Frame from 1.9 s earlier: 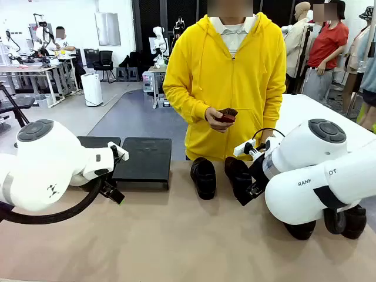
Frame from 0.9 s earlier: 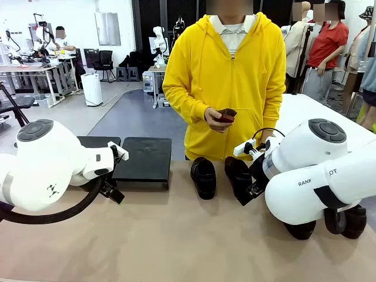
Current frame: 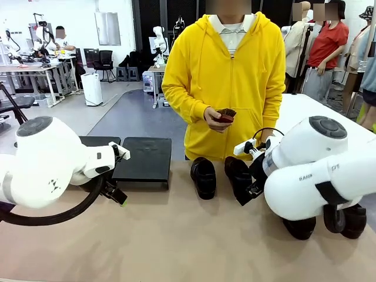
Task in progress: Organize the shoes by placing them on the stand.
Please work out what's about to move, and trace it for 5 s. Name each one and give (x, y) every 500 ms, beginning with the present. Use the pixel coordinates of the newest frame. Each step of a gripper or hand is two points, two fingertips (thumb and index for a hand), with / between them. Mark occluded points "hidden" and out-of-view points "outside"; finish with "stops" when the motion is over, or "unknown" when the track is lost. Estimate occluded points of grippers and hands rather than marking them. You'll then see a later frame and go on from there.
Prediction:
black leather loafer: (292, 209) (292, 209) (292, 209) (292, 209) (292, 209) (292, 205) (278, 172) (244, 138) (230, 128) stops
brown shoe brush: (225, 116) (225, 116) (226, 116) (220, 118) (214, 119) (206, 121) (206, 122) (203, 121) (197, 119) (206, 112) (214, 105)
hand on the left: (220, 116)/(231, 124) (220, 116)/(231, 124) (221, 117)/(232, 125) (214, 118)/(225, 126) (208, 119)/(219, 127) (199, 120)/(211, 129) (199, 122)/(211, 130) (197, 122)/(207, 129) (191, 119)/(202, 126) (206, 111)/(209, 118) (220, 103)/(217, 109)
hand on the right: (256, 161)/(260, 169) (255, 161)/(259, 169) (255, 161)/(259, 169) (272, 168)/(282, 181) (289, 176)/(304, 193) (297, 191)/(310, 197) (288, 165)/(296, 177) (254, 130)/(261, 148) (239, 119)/(246, 135) (236, 118)/(243, 133) (236, 118)/(244, 134)
robot's left gripper: (123, 204)/(104, 192) (101, 173)/(80, 174) (1, 147)/outside outside outside stops
robot's right gripper: (259, 190)/(240, 203) (292, 180)/(268, 184) outside/(354, 167) outside/(369, 164) outside/(367, 166) outside/(366, 166) (367, 160)/(338, 156) outside outside (324, 147)/(296, 146) (296, 138)/(271, 136)

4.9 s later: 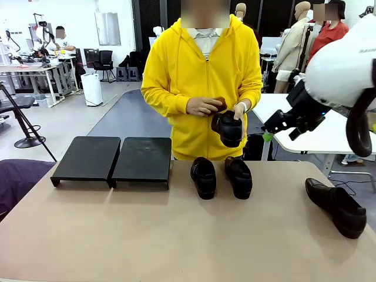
black leather loafer: (228, 127) (228, 127) (228, 127) (230, 127) (248, 136) (279, 174) (295, 203) (298, 210) stops
brown shoe brush: (215, 106) (212, 103) (209, 101) (206, 102) (204, 104) (210, 105) (214, 107) (214, 106) (214, 105) (210, 103) (205, 102)
hand on the left: (222, 103)/(217, 110) (215, 100)/(216, 108) (209, 96)/(214, 105) (205, 97)/(212, 108) (203, 99)/(210, 111) (209, 100)/(215, 112) (213, 102)/(217, 114) (213, 101)/(217, 114) (212, 100)/(218, 112) (209, 99)/(216, 110) (204, 97)/(212, 108)
hand on the right: (236, 118)/(244, 134) (237, 118)/(244, 134) (237, 118)/(244, 133) (238, 118)/(246, 134) (256, 126)/(265, 143) (289, 167)/(299, 175) (307, 200)/(317, 203) (308, 187)/(315, 198) (269, 162)/(274, 171) (244, 157)/(250, 163) (242, 160)/(247, 166)
robot's right gripper: (291, 139)/(266, 138) (337, 160)/(310, 153) (314, 162)/(290, 157) (293, 148)/(270, 144) (334, 158)/(309, 150) (358, 159)/(333, 151) outside outside (294, 147)/(267, 140) (256, 146)/(231, 138) (249, 149)/(225, 142)

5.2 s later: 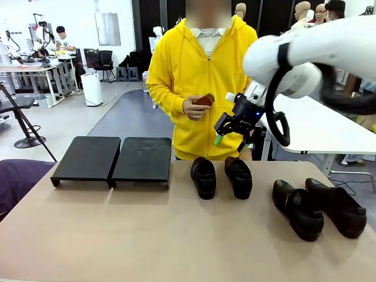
black leather shoe: (204, 178) (204, 178) (204, 178) (204, 178) (204, 178) (203, 178) (202, 158) (206, 182) (207, 195) (193, 206) (165, 223)
brown shoe brush: (203, 101) (202, 101) (202, 102) (204, 102) (209, 103) (216, 101) (217, 101) (221, 100) (223, 100) (224, 101) hidden
hand on the left: (202, 96)/(210, 107) (201, 96)/(208, 107) (201, 97)/(208, 108) (204, 98)/(211, 109) (209, 98)/(214, 110) (214, 96)/(220, 108) (218, 95)/(223, 107) (221, 95)/(228, 106) (223, 95)/(229, 107) (225, 96)/(230, 108) (227, 98)/(232, 110)
hand on the right: (240, 160)/(245, 166) (239, 160)/(244, 166) (239, 160)/(244, 166) (241, 160)/(246, 166) (244, 160)/(250, 166) (249, 160)/(254, 166) (252, 159)/(256, 166) (259, 148)/(261, 157) (288, 127)/(293, 141) (324, 154)/(338, 162) (347, 182)/(361, 202)
robot's right gripper: (239, 151)/(217, 144) (226, 158)/(206, 151) (225, 174)/(204, 168) (224, 177)/(203, 171) (218, 179)/(207, 176) (214, 180)/(213, 179) (212, 162)/(211, 162) (230, 177)/(228, 176) (225, 197)/(223, 197) (213, 206)/(212, 206) (178, 223)/(177, 223)

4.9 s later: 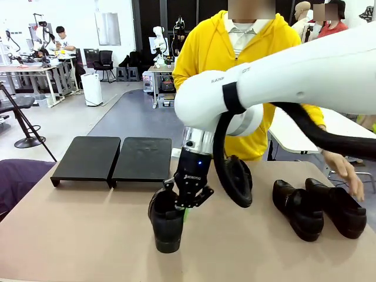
black leather shoe: (166, 221) (162, 231) (161, 234) (162, 235) stops
black leather loafer: (338, 207) (338, 207) (338, 207) (338, 196) (337, 185) (315, 157) (279, 124) (248, 120) (235, 119) stops
brown shoe brush: hidden hidden hidden hidden hidden hidden (216, 104) (207, 103) (204, 102) (206, 101) (208, 101)
hand on the left: (226, 98)/(232, 110) (228, 99)/(234, 112) (228, 100)/(234, 112) (226, 99)/(232, 112) (224, 99)/(230, 111) (220, 98)/(227, 111) (214, 98)/(221, 110) (206, 97)/(213, 108) (204, 97)/(211, 108) (206, 96)/(213, 107) (208, 95)/(216, 107)
hand on the right: (347, 179)/(360, 200) (349, 196)/(367, 211) (354, 203)/(366, 216) (356, 193)/(368, 204) (359, 183)/(370, 192) (335, 151)/(346, 162) (294, 114)/(302, 129) (253, 110)/(262, 127) (239, 105)/(249, 128) stops
robot's right gripper: (182, 221)/(180, 221) (175, 232)/(173, 232) (174, 237)/(172, 236) (178, 236)/(161, 233) (184, 227)/(153, 221) (211, 214)/(176, 209) (226, 219)/(192, 216) (221, 219)/(188, 217) (310, 230)/(276, 220) outside outside

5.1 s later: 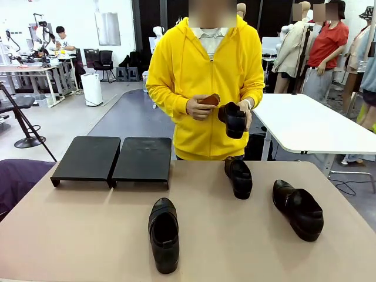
black leather shoe: (164, 236) (164, 236) (164, 236) (164, 236) (164, 236) (164, 236) (164, 236) (164, 236) (164, 236) (145, 222) (127, 209)
black leather loafer: (233, 120) (234, 123) (241, 124) (244, 124) (246, 122) (247, 121) (253, 122) (249, 121) (246, 120) stops
brown shoe brush: (209, 100) (214, 100) (225, 102) (230, 102) (231, 102) (237, 101) (234, 102) (235, 101) stops
hand on the left: (209, 95)/(216, 106) (214, 95)/(222, 106) (228, 95)/(232, 103) (233, 96)/(237, 101) (234, 96)/(238, 99) (240, 94)/(245, 96) (236, 94)/(241, 97) stops
hand on the right: (237, 105)/(248, 129) (243, 115)/(249, 133) (249, 115)/(257, 134) (252, 114)/(261, 133) (254, 112)/(263, 132) (256, 110)/(267, 129) (261, 110)/(273, 130) (257, 109)/(269, 129) (254, 108)/(264, 127) (255, 108)/(266, 127) (256, 107)/(267, 126)
robot's left gripper: outside outside (77, 167)/(52, 175) (192, 203)/(160, 208) (201, 202)/(169, 207) (200, 217)/(169, 222) (194, 232)/(164, 236) (191, 233)/(166, 236) (181, 239)/(171, 240) (170, 240)/(169, 240) (168, 222)/(166, 222)

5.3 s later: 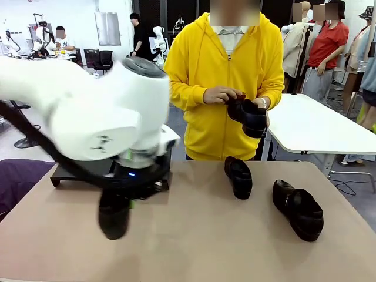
black leather shoe: (116, 201) (87, 202) (58, 203) (39, 185) (46, 152) (66, 142) (68, 146) (68, 150) (72, 156) stops
black leather loafer: (248, 118) (247, 117) (247, 117) (247, 117) (245, 118) (242, 117) (243, 117) (243, 117) (239, 115) (236, 113) (234, 113)
brown shoe brush: (234, 98) (235, 98) (236, 98) (236, 98) (234, 99) (233, 99) (231, 99) (225, 99) (220, 99) stops
hand on the left: (237, 91)/(242, 94) (237, 91)/(243, 94) (238, 92)/(243, 94) (237, 92)/(243, 95) (236, 92)/(241, 95) (235, 92)/(239, 95) (233, 93)/(237, 96) (226, 93)/(231, 96) (221, 93)/(226, 96) stops
hand on the right: (257, 107)/(268, 126) (256, 106)/(267, 125) (256, 106)/(267, 124) (255, 106)/(266, 124) (253, 106)/(264, 125) (250, 106)/(261, 125) (252, 106)/(263, 124) (251, 105)/(264, 123) (247, 103)/(260, 121) (243, 101)/(257, 120) (241, 100)/(254, 119)
robot's left gripper: (129, 203)/(127, 203) (48, 204)/(46, 204) (50, 208)/(48, 208) (50, 197)/(48, 196) (56, 148)/(55, 148) (72, 144)/(71, 144) (72, 149)/(71, 148) (73, 150)/(72, 150) (78, 147)/(65, 146) (85, 144)/(60, 141) (79, 142)/(51, 148)

